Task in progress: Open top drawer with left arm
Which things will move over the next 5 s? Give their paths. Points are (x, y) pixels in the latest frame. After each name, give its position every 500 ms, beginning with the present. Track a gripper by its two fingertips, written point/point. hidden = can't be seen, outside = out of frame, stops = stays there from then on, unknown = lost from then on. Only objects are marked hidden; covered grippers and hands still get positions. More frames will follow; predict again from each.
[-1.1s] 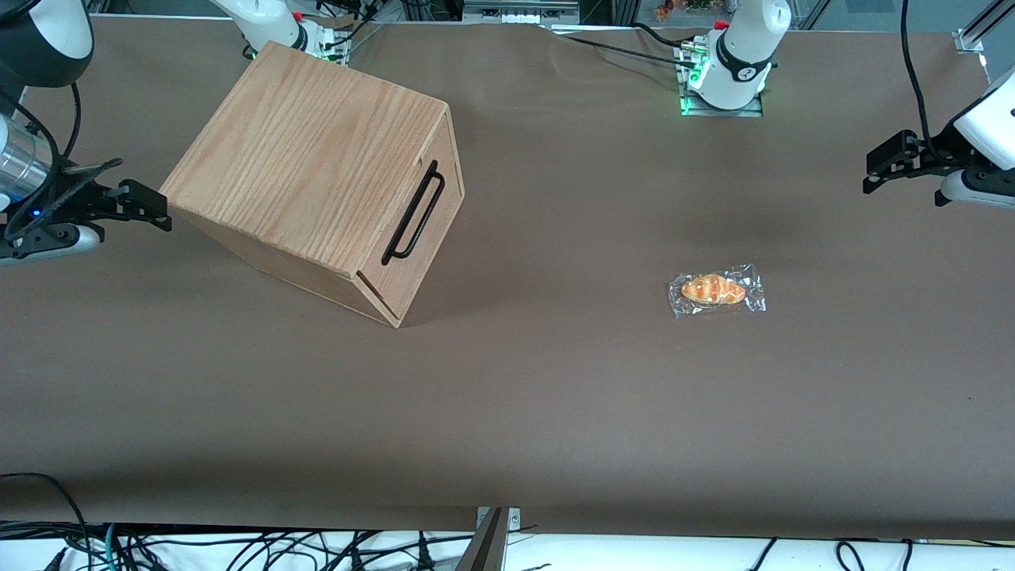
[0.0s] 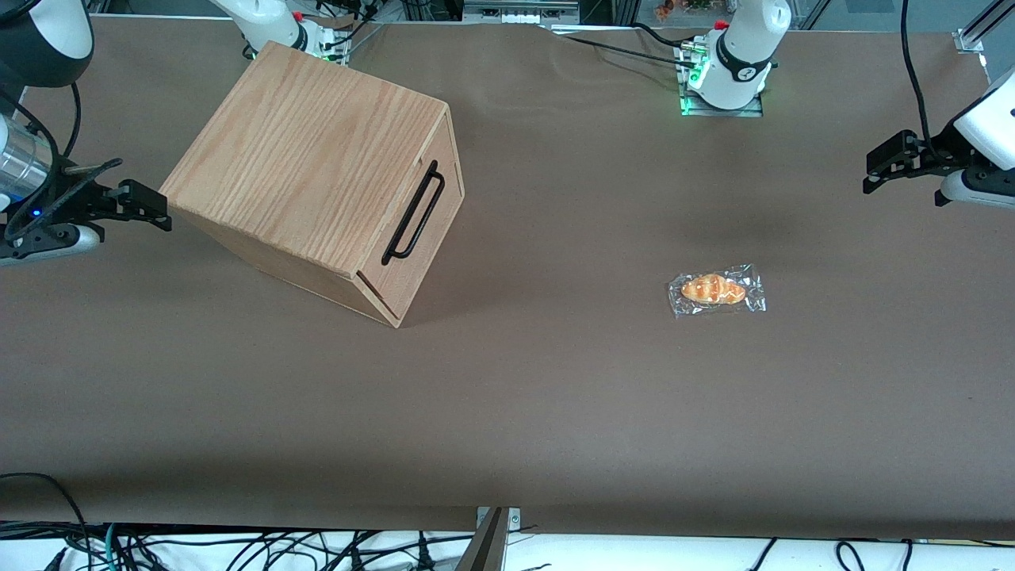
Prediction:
wooden top drawer with black handle: (331, 182) (331, 182) (331, 182) (331, 182) (331, 182) (331, 182) (331, 182) (331, 182) (331, 182) (342, 187) (359, 193)
gripper: (868, 188)/(936, 198) (868, 188)/(936, 198) (868, 188)/(935, 198) (832, 199)/(894, 212) (697, 198)/(746, 222) (556, 200)/(602, 223) (474, 229)/(520, 245) (433, 217)/(479, 233) (424, 207)/(468, 224) (427, 213)/(471, 229) (442, 235)/(487, 248)

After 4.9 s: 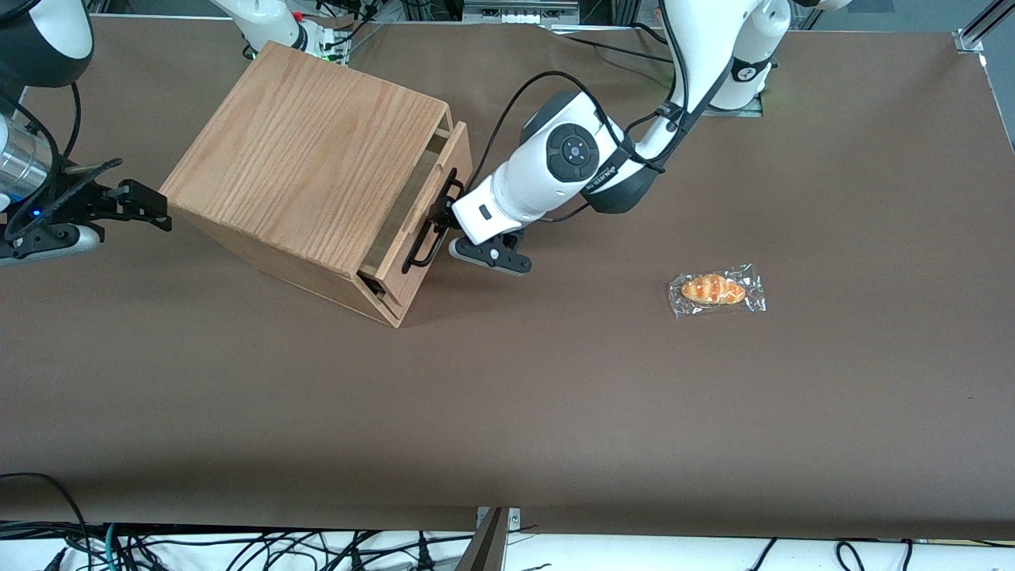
wooden top drawer with black handle: (350, 190) (390, 204) (398, 208) stops
gripper: (437, 228)/(482, 242) (465, 261)/(510, 271) (472, 268)/(517, 277) (476, 267)/(522, 275) (508, 276)/(555, 281) (635, 307)/(682, 301) (727, 312)/(777, 309) (829, 288)/(882, 294) (873, 212)/(937, 225) (845, 196)/(909, 211) (843, 202)/(906, 217)

